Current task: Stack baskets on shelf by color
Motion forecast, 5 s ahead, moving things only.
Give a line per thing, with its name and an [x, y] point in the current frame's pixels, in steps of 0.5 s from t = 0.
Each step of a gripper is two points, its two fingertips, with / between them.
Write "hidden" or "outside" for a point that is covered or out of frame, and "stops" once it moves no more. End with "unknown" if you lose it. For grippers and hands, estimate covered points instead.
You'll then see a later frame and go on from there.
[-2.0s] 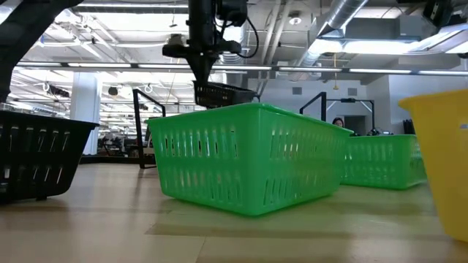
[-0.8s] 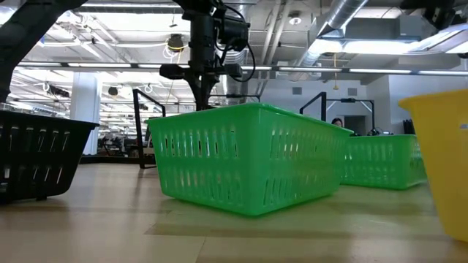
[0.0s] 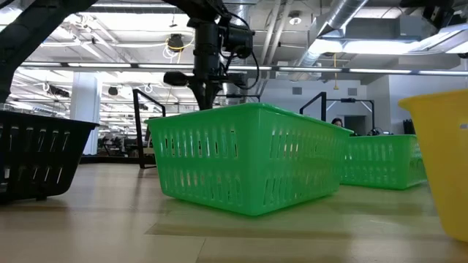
robot's left gripper: [205, 117]/[205, 117] [206, 119]/[208, 119] [204, 116]/[214, 116] [208, 102]/[220, 102] [205, 79]/[216, 80] [210, 32]/[222, 33] [211, 24]/[221, 24] [210, 46]/[210, 46] [240, 72]/[240, 72] [193, 68]/[193, 68] [131, 41]/[132, 41]
robot's right gripper: [402, 2]/[401, 3] [402, 2]/[402, 2] [403, 1]/[403, 1] outside/[403, 1] outside/[403, 1] outside/[402, 0] outside outside outside outside outside

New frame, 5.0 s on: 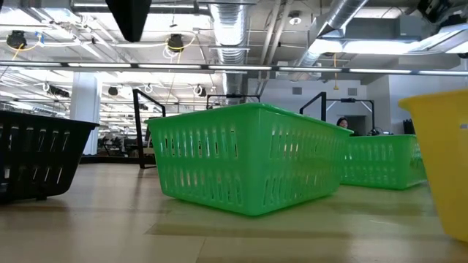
robot's left gripper: [131, 41]/[132, 41] [105, 41]/[105, 41] [117, 54]/[118, 54] [116, 57]/[113, 53] [136, 63]/[129, 60] [149, 70]/[140, 68] [103, 95]/[91, 90] [106, 97]/[96, 93] [111, 97]/[97, 93] [117, 99]/[113, 97] [131, 97]/[125, 93]

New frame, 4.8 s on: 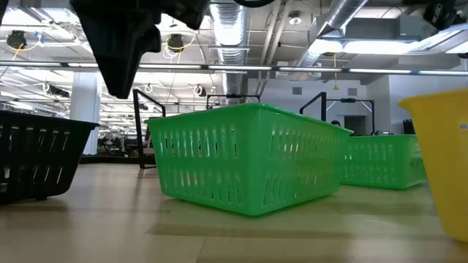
robot's left gripper: [121, 99]/[116, 96] [134, 109]/[132, 106] [110, 123]/[126, 124] [78, 115]/[78, 114] [98, 114]/[90, 110] [108, 117]/[100, 113] [104, 115]/[95, 110] [80, 108]/[68, 101] [62, 104]/[48, 96] [77, 110]/[64, 103] [78, 111]/[65, 103]
robot's right gripper: outside/[404, 0] outside outside [418, 8]/[418, 9] [417, 9]/[417, 10] [414, 13]/[413, 13] [417, 17]/[416, 18] stops

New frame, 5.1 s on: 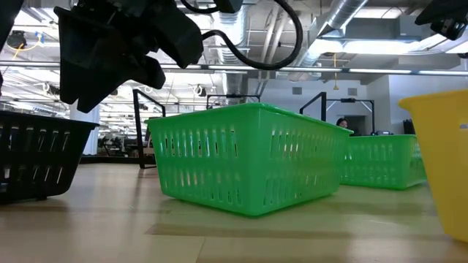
black slotted plastic basket: [35, 156] [35, 156] [35, 156] [35, 156] [35, 156] [41, 157] [66, 139] [136, 47] [199, 37] [239, 48] [236, 56]
robot's left gripper: [76, 110]/[63, 102] [94, 65]/[91, 61] [18, 26]/[24, 26] outside outside outside outside [119, 60]/[119, 60] [183, 54]/[183, 54] [218, 66]/[218, 66] [226, 77]/[226, 77]
robot's right gripper: [418, 19]/[418, 20] [418, 19]/[418, 20] [423, 27]/[423, 28] [425, 29]/[425, 29] [423, 27]/[423, 27] [420, 22]/[420, 23] [420, 22]/[420, 23] [420, 23]/[419, 24] [415, 24]/[415, 25] [424, 30]/[424, 30] [433, 11]/[433, 12]

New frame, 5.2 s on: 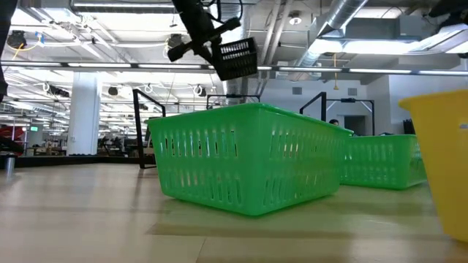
black slotted plastic basket: [235, 59] [234, 103] [232, 118] [231, 121] hidden hidden hidden hidden hidden hidden hidden
robot's left gripper: [222, 71]/[222, 71] [220, 111]/[220, 111] [217, 124]/[217, 124] [215, 125]/[215, 125] [217, 121]/[223, 120] [224, 87]/[231, 85] [236, 86]/[242, 83] [247, 112]/[253, 110] [249, 117]/[249, 117] [235, 123]/[235, 123] [238, 115]/[238, 115]

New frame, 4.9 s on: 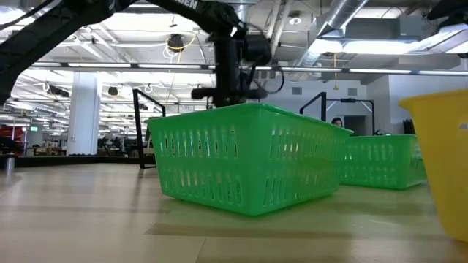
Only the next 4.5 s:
robot's left gripper: [231, 127]/[231, 127] [274, 84]/[274, 84] [268, 90]/[268, 90] [272, 97]/[272, 97] [293, 116]/[293, 116] [266, 132]/[266, 132] [256, 132]/[256, 132] [248, 132]/[248, 132] [264, 110]/[264, 110] [237, 109]/[237, 109]

